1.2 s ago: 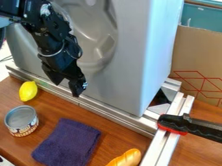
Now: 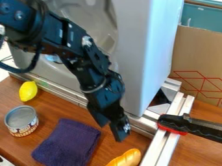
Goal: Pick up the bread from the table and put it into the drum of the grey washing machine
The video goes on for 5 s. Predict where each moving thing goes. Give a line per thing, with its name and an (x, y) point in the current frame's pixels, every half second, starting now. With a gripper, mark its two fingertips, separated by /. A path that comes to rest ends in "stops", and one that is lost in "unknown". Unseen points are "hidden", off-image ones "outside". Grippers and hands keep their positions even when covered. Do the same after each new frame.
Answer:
toy bread loaf: (120, 164) (120, 164) (120, 164) (120, 164) (120, 164) (119, 164) (116, 144) (104, 121) (73, 114) (35, 97) (34, 72)
black robot gripper: (102, 126)/(119, 141) (108, 147)/(124, 162) (105, 162)/(121, 165) (103, 158)/(122, 165) (106, 160)/(124, 165) (109, 162)/(125, 165) (107, 144)/(120, 153) (95, 123)/(107, 135) (64, 116)/(77, 129) (27, 99)/(42, 111) (25, 75)/(42, 84)

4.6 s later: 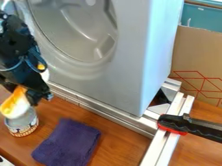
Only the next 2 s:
toy bread loaf: (26, 91) (36, 67) (51, 49) (65, 44) (72, 39)
black robot gripper: (19, 94)/(34, 105) (27, 71)/(44, 79) (41, 54)/(59, 59) (55, 49)/(73, 52) (62, 46)/(80, 48)

